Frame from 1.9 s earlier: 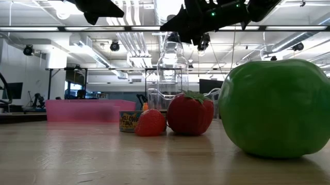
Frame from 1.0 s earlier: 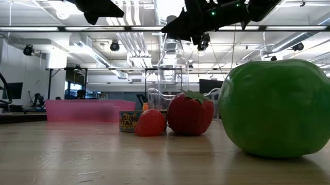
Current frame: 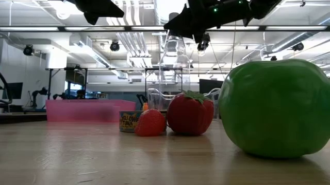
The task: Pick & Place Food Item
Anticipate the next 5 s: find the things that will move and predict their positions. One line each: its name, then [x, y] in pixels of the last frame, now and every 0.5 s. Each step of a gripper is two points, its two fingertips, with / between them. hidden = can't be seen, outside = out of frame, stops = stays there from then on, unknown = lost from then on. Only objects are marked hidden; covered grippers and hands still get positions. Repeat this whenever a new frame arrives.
clear plastic bottle: [175, 69] [196, 41] [216, 42] [235, 44] [255, 45] [255, 50] [256, 57] [256, 64] [256, 68] [256, 72] [259, 77]
robot's right gripper: [165, 26]/[167, 31] outside/[192, 6] outside/[222, 5] [236, 1]/[239, 5] [242, 9]/[247, 11] [241, 14]/[247, 16] [241, 21]/[247, 23] [242, 30]/[247, 32] [242, 36]/[248, 38] stops

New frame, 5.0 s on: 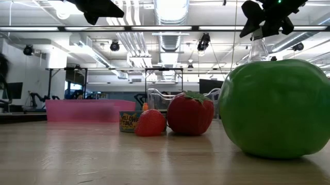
robot's left gripper: [123, 15]/[123, 15] [123, 15]/[123, 15] [123, 15]/[123, 15] [123, 15]/[123, 15] [123, 15]/[123, 15] [123, 24]/[123, 24] [129, 62]/[129, 62] [137, 91]/[137, 91] [134, 105]/[134, 105] [134, 106]/[134, 106] [131, 108]/[131, 108]
robot's right gripper: [240, 37]/[250, 39] [237, 20]/[247, 25] [236, 6]/[242, 12] outside outside outside/[225, 5] outside/[223, 4] outside/[223, 5] outside stops

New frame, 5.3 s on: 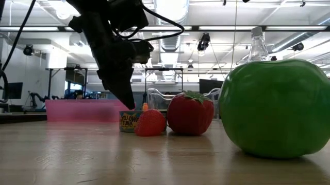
tuna can: [143, 121] [144, 121] [144, 121] [143, 119] [142, 114] [141, 110] [136, 106] [138, 106] [143, 107] [145, 107] [147, 107]
robot's left gripper: [132, 108]/[132, 108] [132, 108]/[132, 108] [133, 112]/[133, 112] [132, 112]/[132, 112] [132, 113]/[132, 113] [132, 114]/[132, 114] [131, 121]/[131, 121] [130, 124]/[130, 124] [130, 124]/[130, 124] [124, 124]/[124, 124] [134, 119]/[134, 119]
robot's right gripper: outside outside outside outside outside outside outside outside [217, 29]/[212, 34] [201, 66]/[200, 66] [199, 67]/[199, 66]

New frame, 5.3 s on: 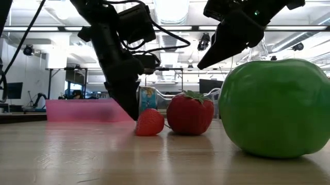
tuna can: [148, 107] [168, 108] [175, 108] [180, 108] stops
robot's left gripper: [137, 119]/[137, 119] [158, 118]/[158, 118] [165, 123]/[165, 123] [167, 121]/[167, 121] [174, 114]/[174, 114] [179, 110]/[179, 110] [178, 111]/[178, 111] [178, 111]/[178, 111] [178, 111]/[178, 111] [173, 112]/[173, 112] [156, 87]/[156, 87]
robot's right gripper: [200, 67]/[199, 67] [199, 67]/[198, 66] [193, 65]/[195, 66] [192, 72]/[195, 73] [196, 79]/[200, 80] [197, 82]/[201, 83] [189, 94]/[194, 94] [187, 97]/[195, 97] [185, 99]/[193, 99] stops

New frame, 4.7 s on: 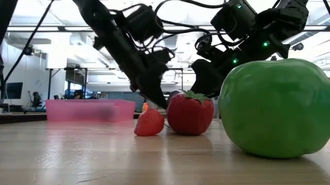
dark oval toy vegetable: hidden hidden hidden hidden hidden hidden hidden hidden [169, 114] [158, 114] [155, 114]
robot's left gripper: [166, 106]/[166, 106] [151, 72]/[151, 72] [133, 55]/[133, 55] [128, 53]/[128, 53] [128, 53]/[128, 53] [128, 53]/[128, 53] [128, 53]/[128, 53] [128, 53]/[128, 53] [128, 54]/[128, 53] stops
robot's right gripper: [186, 100]/[194, 99] [186, 100]/[194, 100] [186, 99]/[193, 99] [186, 99]/[193, 99] [185, 98]/[193, 98] [185, 98]/[193, 99] [185, 96]/[196, 96] [178, 95]/[193, 96] [171, 109]/[187, 106] [173, 110]/[186, 107] [178, 111]/[183, 109]

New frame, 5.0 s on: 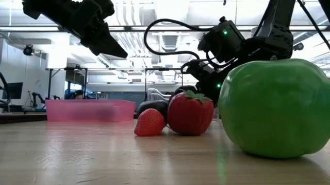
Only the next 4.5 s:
tuna can: hidden [181, 102] [185, 90] [188, 79] [192, 83] [192, 81] [188, 86] [184, 90] [179, 101] [178, 106]
dark oval toy vegetable: [155, 114] [163, 115] [161, 115] stops
robot's right gripper: [178, 111]/[183, 109] [177, 102]/[182, 101] [181, 71]/[186, 71] [182, 76]/[187, 76] [184, 80]/[189, 81] [184, 77]/[189, 78] [182, 70]/[186, 71] [178, 85]/[183, 85] [173, 99]/[178, 99] [172, 100]/[178, 100]

